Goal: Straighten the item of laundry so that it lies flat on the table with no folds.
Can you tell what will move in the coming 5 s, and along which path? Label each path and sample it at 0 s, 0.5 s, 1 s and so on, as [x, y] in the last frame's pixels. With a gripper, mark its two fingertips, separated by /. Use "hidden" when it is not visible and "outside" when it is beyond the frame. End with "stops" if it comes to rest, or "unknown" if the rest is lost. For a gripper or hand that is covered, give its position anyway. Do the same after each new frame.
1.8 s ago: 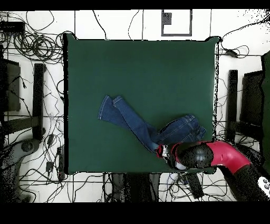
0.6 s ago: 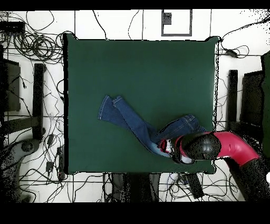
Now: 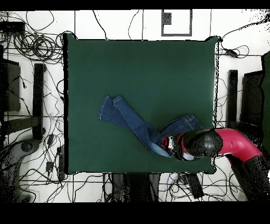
blue jeans: [152, 129] [152, 129] [152, 129] [152, 129] [152, 129] [152, 129] [151, 126] [149, 121] [148, 118] stops
gripper: [163, 143]/[170, 145] [158, 144]/[166, 145] [152, 145]/[159, 146] [150, 145]/[157, 146] [153, 142]/[153, 142] [153, 142]/[153, 142] [151, 141]/[151, 141] [141, 133]/[141, 133] [137, 124]/[137, 124] [141, 117]/[141, 117] [143, 110]/[143, 110]

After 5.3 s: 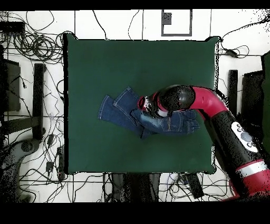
blue jeans: [147, 117] [147, 116] [147, 116] [147, 115] [147, 115] [147, 114] [146, 112] [147, 112] [147, 112] stops
gripper: [142, 108]/[142, 108] [140, 106]/[140, 106] [140, 101]/[140, 101] [142, 96]/[142, 96] [144, 93]/[144, 93] [146, 90]/[146, 90] [146, 86]/[146, 86] [147, 85]/[147, 85] [151, 85]/[151, 85] [157, 83]/[157, 83] [158, 81]/[158, 81]

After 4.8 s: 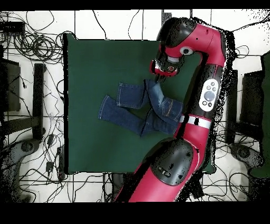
gripper: [158, 82]/[158, 82] [157, 80]/[157, 80] [156, 80]/[156, 80] [156, 80]/[156, 80] [155, 78]/[155, 78] [158, 77]/[158, 77] [158, 75]/[158, 75] [156, 73]/[156, 73] [152, 72]/[155, 72] [148, 69]/[156, 70] [145, 66]/[154, 67]

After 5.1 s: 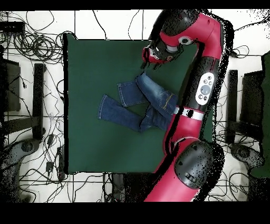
gripper: [145, 68]/[153, 68] [148, 78]/[156, 76] [143, 81]/[151, 78] [138, 86]/[146, 83] [138, 89]/[146, 86] [137, 89]/[145, 87] [134, 91]/[142, 88] [130, 94]/[138, 91] [129, 95]/[137, 92] [131, 94]/[138, 91] [133, 92]/[140, 89]

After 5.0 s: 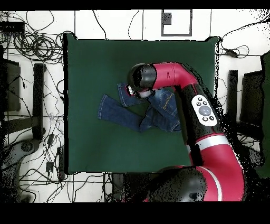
gripper: [133, 92]/[140, 89] [131, 92]/[139, 90] [125, 97]/[132, 95] [125, 100]/[132, 98] [129, 99]/[137, 97] [128, 99]/[136, 96] [125, 96]/[133, 94] [125, 95]/[133, 93] stops

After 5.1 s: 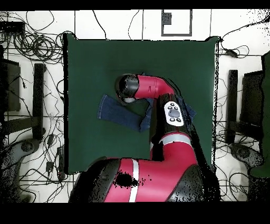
blue jeans: [148, 107] [148, 107] [147, 106] [147, 106] [147, 106] [147, 106] [147, 105] [147, 105] [146, 103] [145, 101] [145, 101]
gripper: [124, 92]/[132, 92] [124, 90]/[132, 91] [124, 90]/[132, 91] [124, 89]/[131, 90] [124, 88]/[131, 90] [123, 88]/[131, 90] [123, 87]/[130, 89] [120, 81]/[127, 84] [116, 71]/[124, 75] [114, 65]/[121, 69] [110, 59]/[117, 64]

